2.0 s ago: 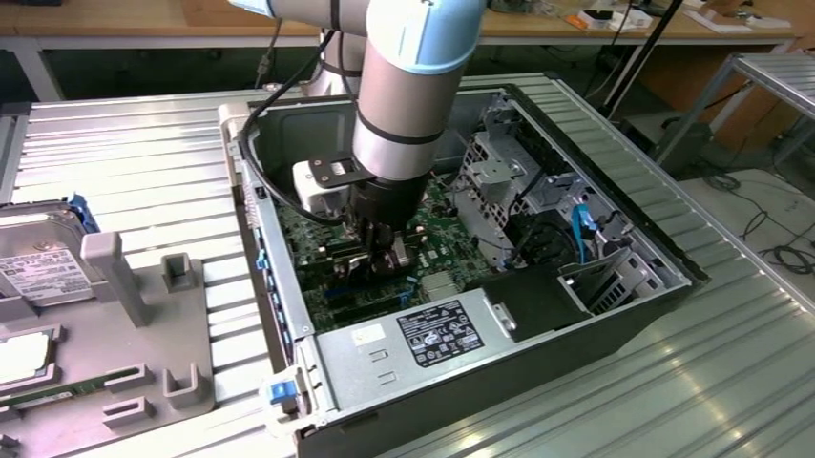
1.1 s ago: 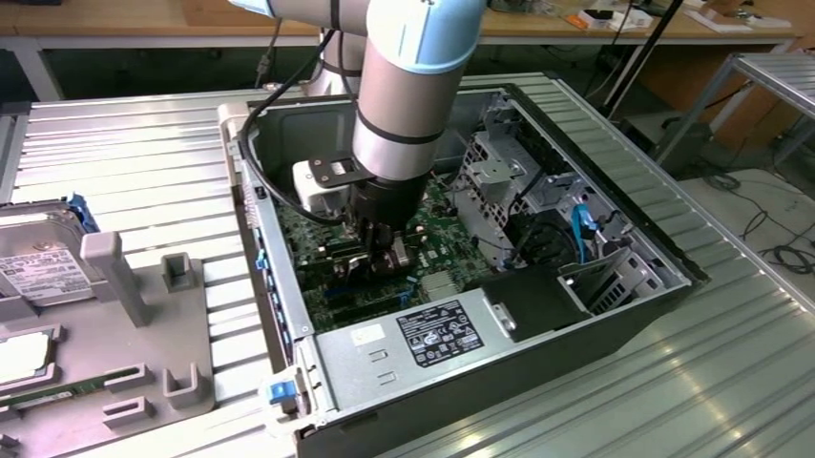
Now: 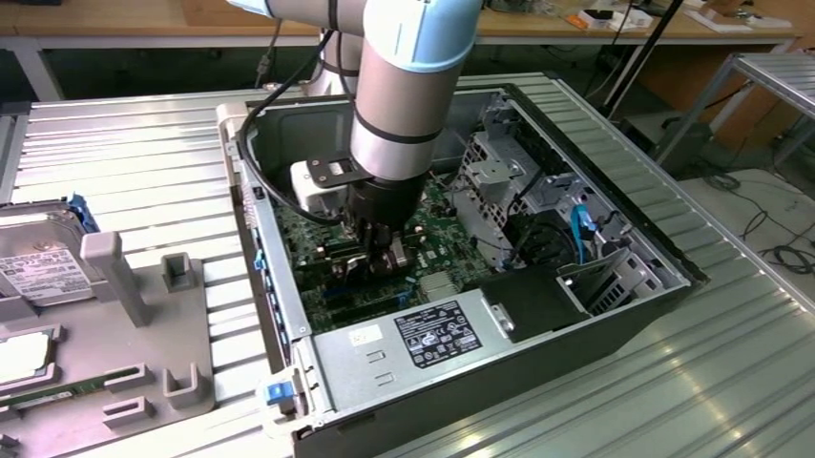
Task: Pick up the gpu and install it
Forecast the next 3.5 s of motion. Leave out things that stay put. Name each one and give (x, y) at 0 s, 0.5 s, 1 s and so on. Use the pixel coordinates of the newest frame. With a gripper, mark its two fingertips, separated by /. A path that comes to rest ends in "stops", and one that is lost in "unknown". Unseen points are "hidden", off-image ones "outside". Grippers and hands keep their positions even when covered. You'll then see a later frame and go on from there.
gripper: (363, 266)/(368, 277) (360, 256)/(373, 283) (362, 244)/(375, 272) (362, 241)/(376, 269) (363, 240)/(376, 268) (364, 235)/(378, 263) (368, 243)/(374, 256) (370, 249)/(371, 250)

